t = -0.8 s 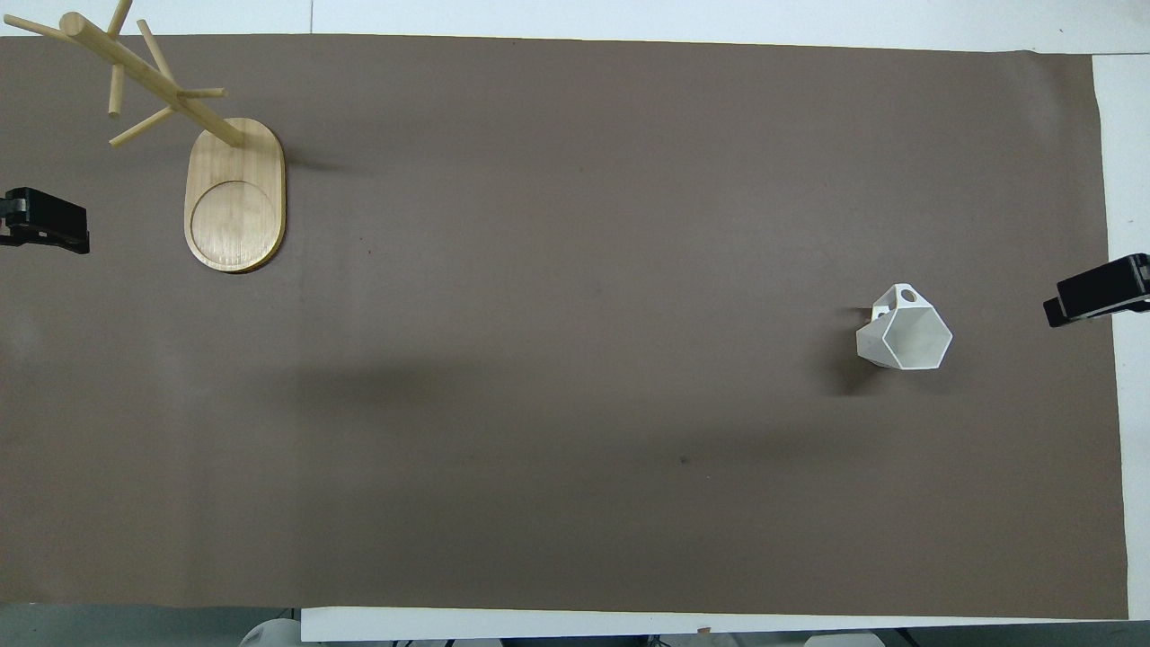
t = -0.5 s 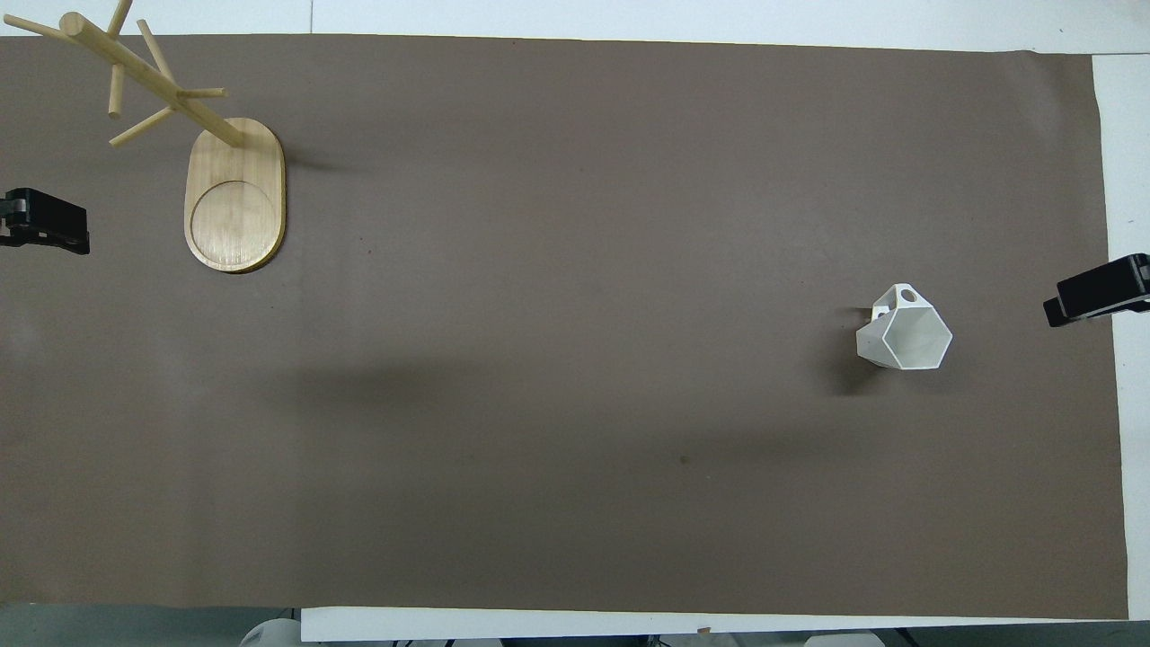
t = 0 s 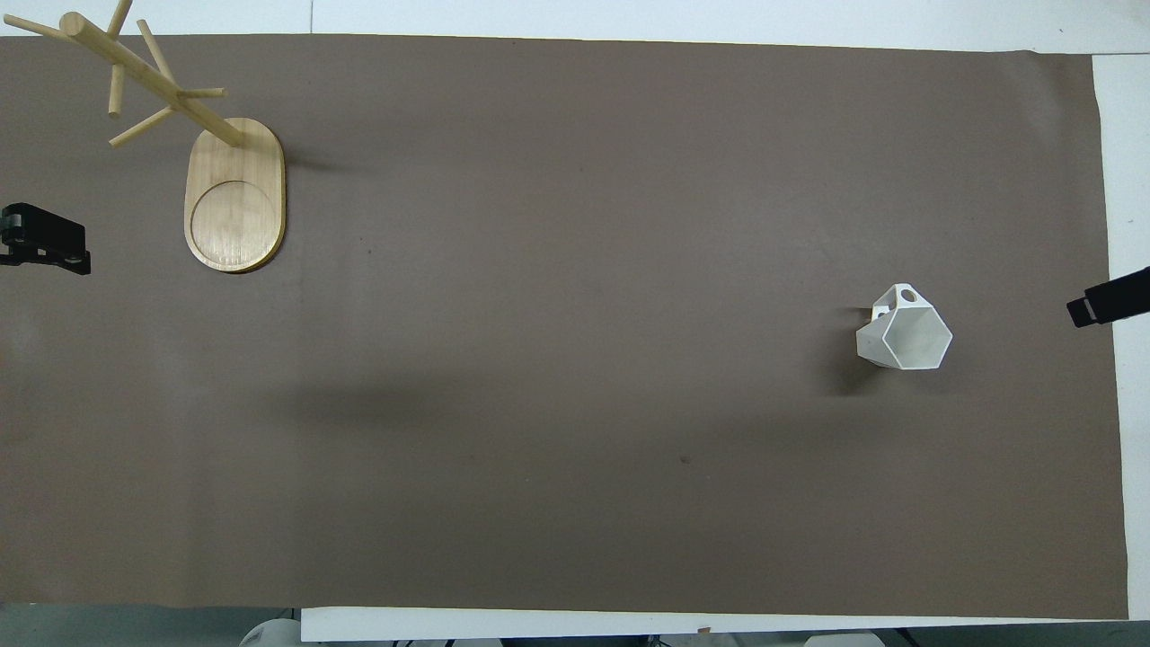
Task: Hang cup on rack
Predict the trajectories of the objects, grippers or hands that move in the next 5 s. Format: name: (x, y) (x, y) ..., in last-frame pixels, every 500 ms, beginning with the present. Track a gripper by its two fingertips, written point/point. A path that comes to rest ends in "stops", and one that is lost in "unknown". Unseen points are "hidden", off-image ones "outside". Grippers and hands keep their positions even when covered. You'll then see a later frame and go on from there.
white hexagonal cup: (904, 331) (904, 331) (904, 331) (904, 331) (904, 331) (902, 329) (897, 333) (893, 326) (765, 242) (602, 220) (529, 227)
robot's left gripper: (74, 263)/outside (45, 257)/outside (66, 256)/outside (65, 260)/outside (61, 265)/outside (58, 265)/outside (57, 265)/outside (53, 258)/outside (175, 204)/(75, 221) (402, 191)/(310, 217) (496, 189)/(410, 224)
robot's right gripper: outside/(1080, 312) outside/(1121, 315) (1044, 261)/(1052, 330) (936, 307)/(943, 373) (915, 307)/(920, 371) (879, 305)/(888, 368) (860, 316)/(871, 380) (853, 309)/(863, 361) (723, 230)/(731, 289) (579, 203)/(571, 264) (529, 217)/(514, 276)

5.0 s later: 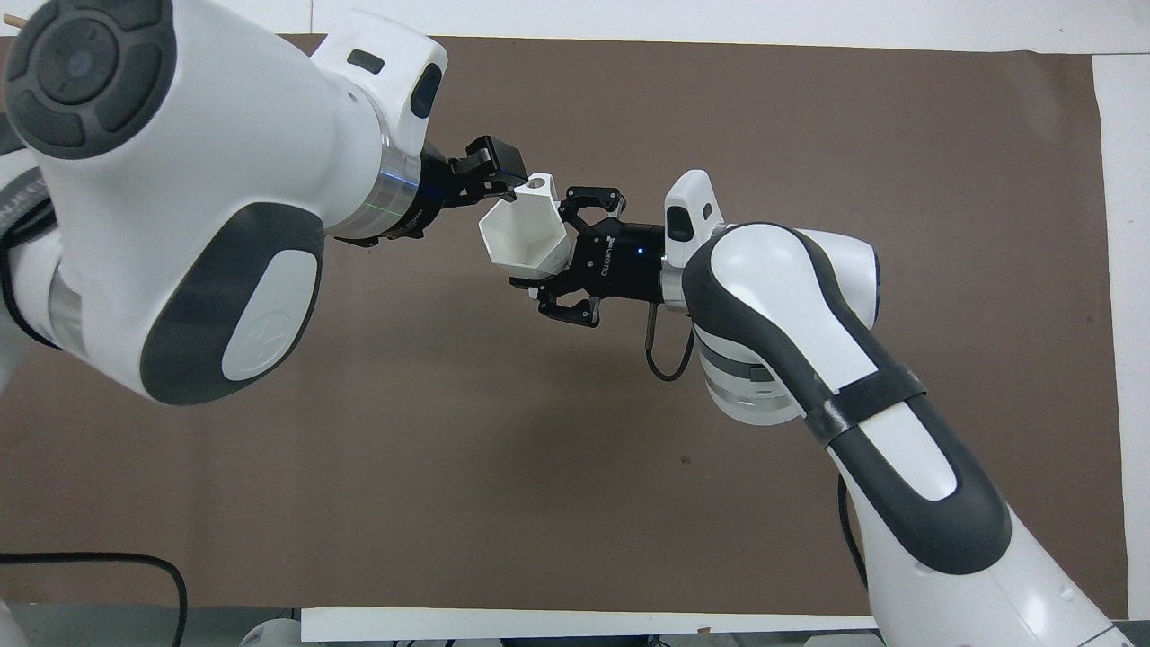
white hexagonal cup: (525, 228) (528, 227) (528, 225) (522, 220) (452, 160) (338, 125) (279, 105) (252, 111) (225, 122) (225, 106) (221, 128)
robot's left gripper: (498, 189)/(414, 224) (504, 225)/(430, 256) (496, 235)/(479, 242) (490, 234)/(486, 235) (431, 185)/(428, 187) (289, 131)/(287, 134) (254, 129)/(252, 132) (229, 134)/(228, 137) (196, 147)/(194, 150) (165, 122)/(142, 151) (141, 186)/(72, 228)
robot's right gripper: (527, 218)/(512, 277) (524, 217)/(508, 275) (525, 216)/(509, 275) (530, 209)/(511, 276) (606, 184)/(592, 264) (865, 222)/(869, 299) (1070, 238)/(1036, 310) outside/(1101, 309) outside/(1080, 313) stops

